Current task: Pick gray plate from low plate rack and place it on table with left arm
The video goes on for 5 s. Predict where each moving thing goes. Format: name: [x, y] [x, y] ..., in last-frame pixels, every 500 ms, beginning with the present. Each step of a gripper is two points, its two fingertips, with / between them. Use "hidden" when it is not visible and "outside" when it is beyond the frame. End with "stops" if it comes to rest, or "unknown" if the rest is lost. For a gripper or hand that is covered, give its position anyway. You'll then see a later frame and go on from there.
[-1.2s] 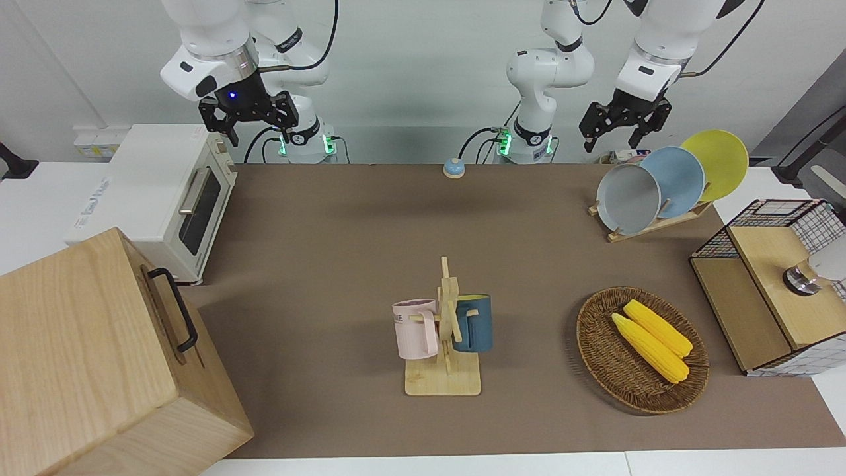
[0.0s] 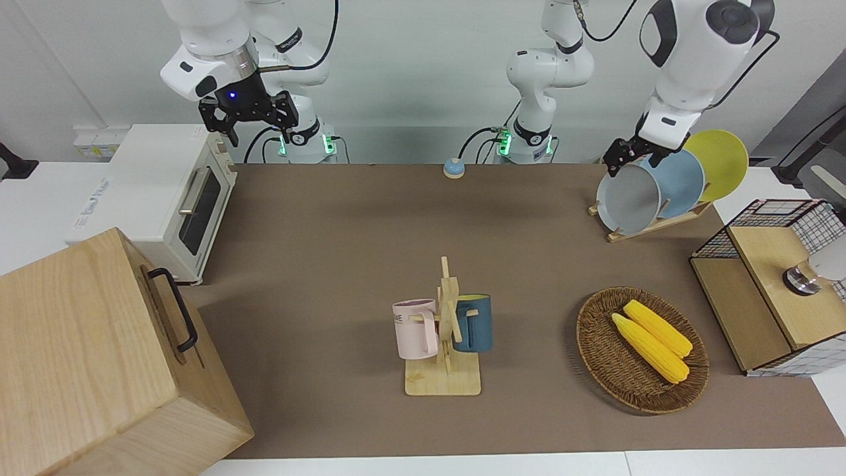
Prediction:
gray plate: [628, 198] [628, 198] [628, 198] [628, 198] [633, 195] [637, 192] [589, 196] [548, 203] [534, 214] [533, 221] [532, 222]
right gripper: [612, 176]/[652, 167] [619, 190]/[643, 189] [623, 198]/[636, 202] [626, 198]/[632, 202] [629, 194]/[636, 198] [633, 189]/[639, 193] [596, 187]/[601, 192] [563, 189]/[567, 196] [547, 199]/[551, 207] stops

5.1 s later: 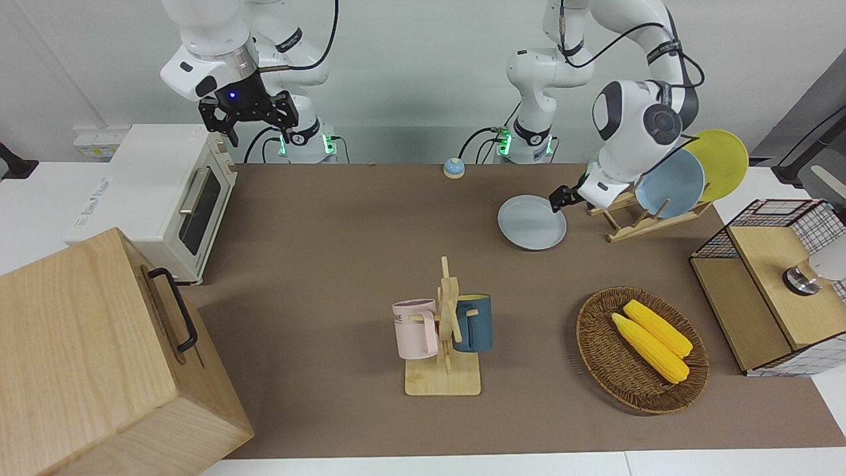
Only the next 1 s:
right gripper: [550, 201]/[554, 212] [587, 200]/[623, 197] [609, 164]/[653, 159]

